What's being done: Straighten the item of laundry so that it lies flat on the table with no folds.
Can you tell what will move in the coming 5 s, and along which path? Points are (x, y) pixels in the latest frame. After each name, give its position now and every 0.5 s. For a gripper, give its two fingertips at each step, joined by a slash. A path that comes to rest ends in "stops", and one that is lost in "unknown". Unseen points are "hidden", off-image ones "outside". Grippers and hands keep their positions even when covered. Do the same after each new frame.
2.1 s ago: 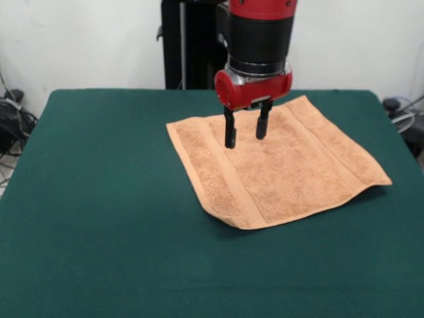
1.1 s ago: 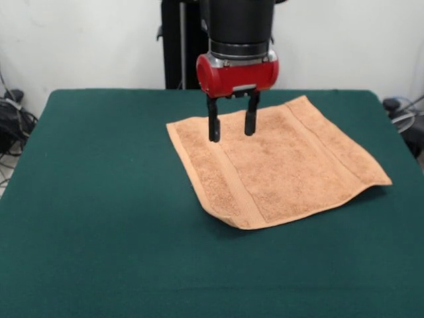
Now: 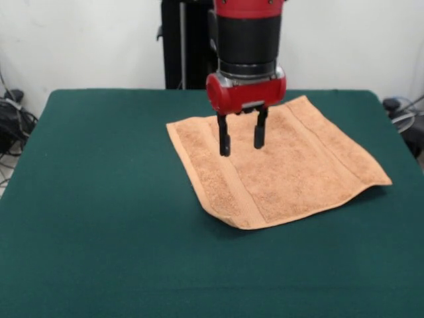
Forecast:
peach towel: (274, 165) (274, 165) (273, 166) (273, 168) (273, 168) (273, 169) (272, 169) (272, 169) (272, 169) (270, 173) (270, 173)
gripper: (257, 144)/(233, 151) (275, 167)/(254, 175) (277, 190)/(257, 198) (268, 206)/(247, 214) (267, 207)/(247, 215) (267, 207)/(246, 216) (266, 208)/(246, 217) (266, 208)/(246, 217) (266, 208)/(245, 217) (263, 213)/(242, 222) (244, 217)/(222, 226)

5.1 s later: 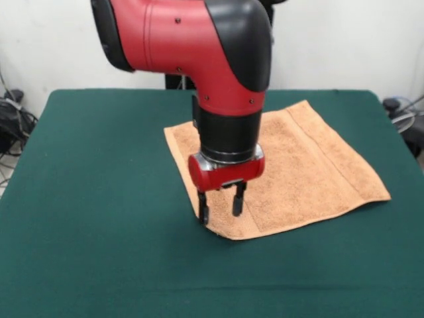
gripper: (239, 216)/(216, 224) (226, 217)/(201, 224) (222, 220)/(197, 227) (225, 226)/(200, 231) (236, 228)/(212, 232) (228, 230)/(205, 235) (219, 242)/(196, 246) (206, 258)/(183, 261) (207, 254)/(184, 257) (227, 213)/(206, 217) (265, 175)/(245, 178)

